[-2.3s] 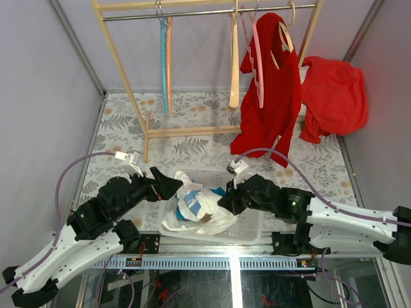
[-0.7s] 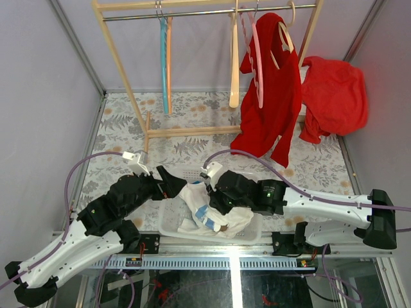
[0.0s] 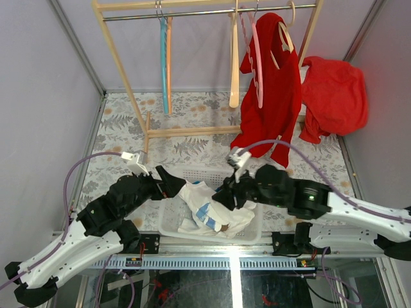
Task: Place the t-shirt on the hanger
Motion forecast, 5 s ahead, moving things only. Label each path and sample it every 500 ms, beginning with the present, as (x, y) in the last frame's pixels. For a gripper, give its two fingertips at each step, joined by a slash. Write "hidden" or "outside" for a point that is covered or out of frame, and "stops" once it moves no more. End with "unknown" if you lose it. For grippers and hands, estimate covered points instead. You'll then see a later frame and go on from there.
white t-shirt with blue print: (213, 211) (214, 210) (215, 208) (216, 206) (217, 204) (219, 202) (220, 201) (221, 199) (222, 197) (223, 195) (224, 194)
robot's left gripper: (168, 181)/(185, 180) (164, 181)/(182, 180) (164, 181)/(182, 180) (165, 181)/(182, 179) (188, 175)/(203, 175) (210, 181)/(223, 183) (218, 180)/(219, 180) (206, 170)/(216, 173) (204, 191)/(217, 194) (214, 190)/(221, 193) (215, 178)/(215, 178)
robot's right gripper: (212, 197)/(218, 190) (210, 213)/(213, 208) (215, 206)/(215, 206) (234, 185)/(234, 184) (246, 191)/(246, 191) (256, 198)/(256, 198) stops

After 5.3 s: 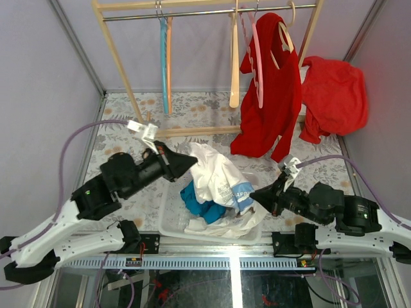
white t-shirt with blue print: (225, 193) (224, 194) (222, 195) (221, 196) (220, 197) (219, 198) (217, 199) (216, 200) (215, 202) (213, 203) (212, 204)
robot's left gripper: (195, 157)/(195, 157) (146, 131)/(146, 131) (168, 160)/(168, 160) (182, 193)/(182, 193) (165, 203)/(165, 203) (153, 209)/(153, 209) (152, 210)/(152, 210) (149, 210)/(149, 210) (157, 195)/(157, 195) (175, 135)/(175, 135) (182, 196)/(182, 196)
robot's right gripper: (250, 194)/(250, 194) (242, 156)/(242, 156) (239, 198)/(240, 197) (238, 213)/(245, 205) (207, 195)/(216, 186) (186, 203)/(192, 195) (176, 215)/(180, 205) (175, 216)/(175, 216) (199, 173)/(199, 173) (236, 129)/(236, 129) (233, 216)/(238, 210)

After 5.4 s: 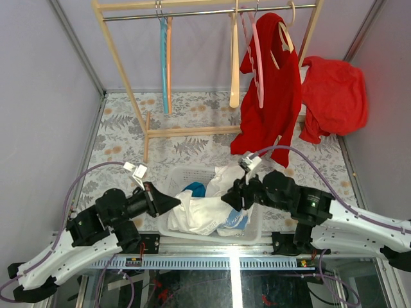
robot's left gripper: (180, 201)/(180, 201) (176, 207)/(176, 207) (177, 209)/(177, 209) (177, 210)/(177, 210) (176, 201)/(176, 201) (169, 125)/(169, 125) (161, 91)/(161, 91) (144, 23)/(144, 23) (168, 104)/(168, 104) (183, 177)/(183, 177) (183, 195)/(183, 195)
robot's right gripper: (221, 197)/(228, 191) (213, 188)/(221, 181) (217, 194)/(225, 186) (219, 196)/(224, 190) (232, 171)/(232, 171) (255, 97)/(255, 97) (288, 87)/(288, 87) (264, 41)/(264, 41) (280, 106)/(280, 106) (245, 189)/(245, 189) (238, 212)/(241, 210)

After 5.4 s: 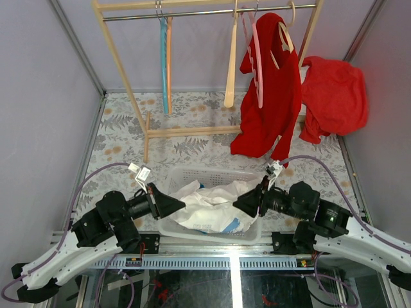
white t-shirt with blue print: (214, 207) (214, 204) (214, 201) (214, 197) (214, 194) (214, 191) stops
robot's left gripper: (185, 204)/(185, 204) (183, 206)/(183, 206) (183, 206)/(183, 206) (184, 207)/(184, 207) (184, 206)/(184, 206) (179, 181)/(179, 181) (154, 114)/(154, 114) (181, 181)/(182, 181) (176, 186)/(183, 186) (169, 180)/(180, 179) (175, 179)/(187, 179)
robot's right gripper: (233, 203)/(238, 198) (225, 199)/(233, 192) (224, 203)/(230, 195) (227, 202)/(233, 196) (231, 194)/(231, 194) (238, 151)/(238, 151) (263, 95)/(263, 95) (242, 175)/(242, 175) (239, 177)/(239, 177) (233, 155)/(233, 155) (240, 146)/(240, 146)

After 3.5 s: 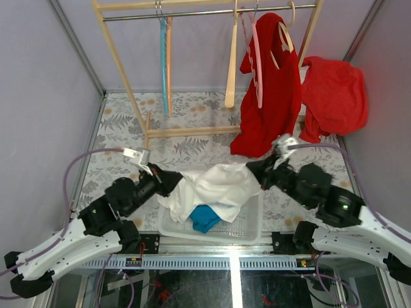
robot's left gripper: (182, 172)/(182, 172) (177, 188)/(182, 187) (170, 179)/(181, 178) (173, 179)/(185, 178) (189, 188)/(203, 191) (191, 184)/(206, 187) (192, 176)/(194, 176) (186, 166)/(187, 166) (177, 132)/(177, 132) (173, 99)/(173, 99) (191, 170)/(191, 170)
robot's right gripper: (247, 164)/(247, 164) (241, 180)/(241, 180) (232, 159)/(232, 159) (239, 148)/(239, 148) (240, 143)/(240, 143) (239, 144)/(239, 144) (240, 144)/(240, 144) (242, 144)/(242, 144) (235, 129)/(235, 129) (270, 111)/(270, 111) (245, 176)/(245, 176)

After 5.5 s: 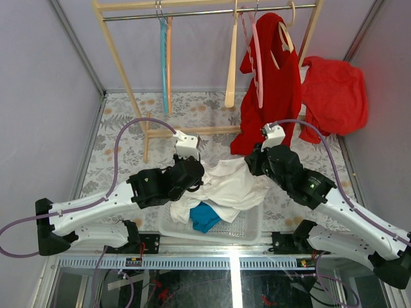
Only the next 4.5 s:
pink plastic hanger: (254, 58) (254, 58) (254, 58) (255, 58) (255, 58) (262, 60) (270, 62) (276, 65) (289, 102) (279, 167)
robot's left gripper: (200, 165)/(200, 165) (201, 164)/(201, 164) (200, 164)/(200, 164) (200, 164)/(201, 164) (198, 163)/(199, 163) (198, 162)/(198, 162) (197, 162)/(197, 162) (196, 162)/(197, 162) (196, 162)/(197, 162) (192, 163)/(192, 163)
robot's right gripper: (246, 157)/(248, 156) (245, 153)/(257, 148) (250, 96)/(271, 92) (240, 73)/(263, 68) (247, 57)/(263, 54) (258, 54)/(261, 54) (265, 51)/(268, 51) (279, 64)/(282, 64) (292, 108)/(295, 107) (296, 181)/(298, 179)

